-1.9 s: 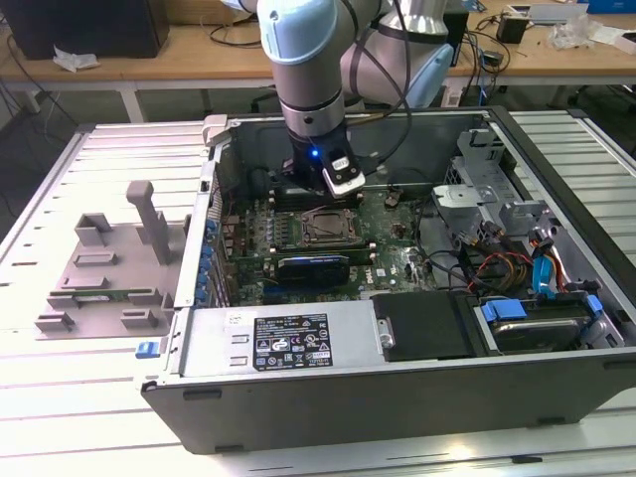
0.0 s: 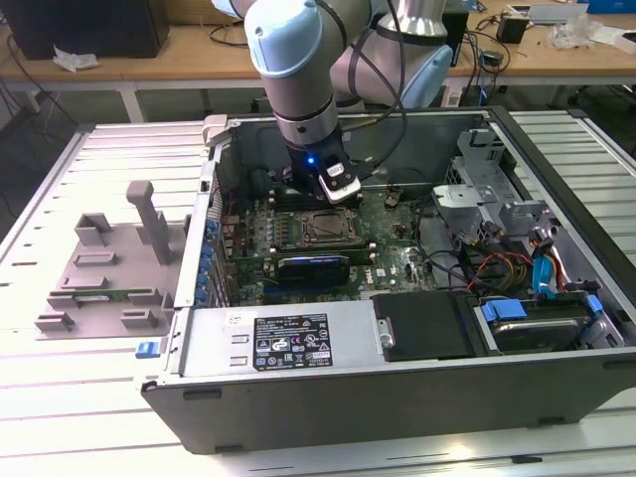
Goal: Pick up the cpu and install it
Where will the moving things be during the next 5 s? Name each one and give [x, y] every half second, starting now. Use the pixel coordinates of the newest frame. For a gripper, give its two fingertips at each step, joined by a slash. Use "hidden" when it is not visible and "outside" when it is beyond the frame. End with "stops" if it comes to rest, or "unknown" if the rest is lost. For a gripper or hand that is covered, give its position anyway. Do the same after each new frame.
gripper: [332, 206]/[332, 206] [332, 206]/[332, 206] [332, 207]/[332, 207] [333, 209]/[333, 209] [335, 209]/[335, 209] [335, 208]/[335, 208] [336, 204]/[335, 204] [336, 211]/[336, 211] [336, 219]/[336, 219] [336, 219]/[335, 219] [328, 220]/[327, 220]

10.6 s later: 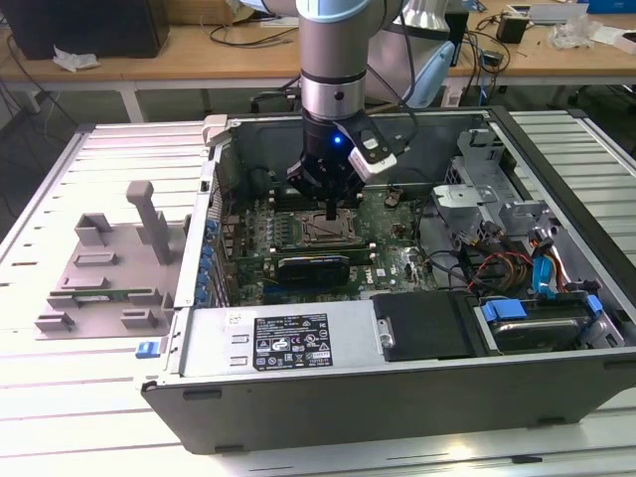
gripper: [331, 217]/[330, 217] [332, 220]/[332, 220] [336, 225]/[336, 225] [339, 231]/[338, 231] [335, 234]/[335, 234] [333, 235]/[333, 235] [330, 236]/[330, 236] [321, 238]/[321, 238] [316, 242]/[315, 242] stops

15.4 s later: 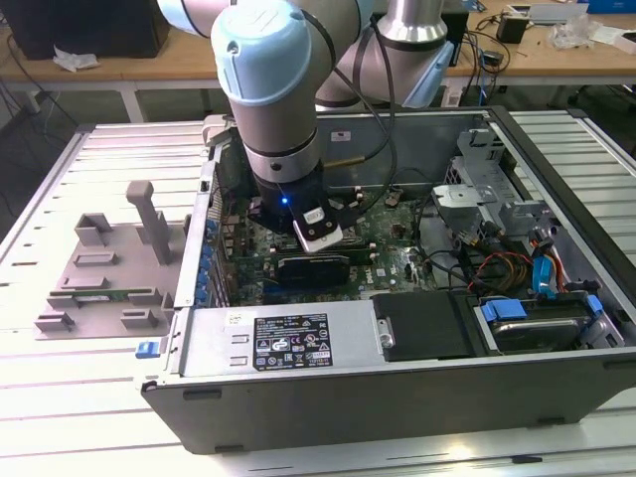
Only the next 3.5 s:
gripper: [304, 243]/[304, 243] [304, 238]/[304, 238] [304, 229]/[303, 229] [329, 226]/[329, 226] [328, 226]/[328, 226] [328, 221]/[327, 221] [328, 215]/[328, 215] [328, 214]/[328, 214]

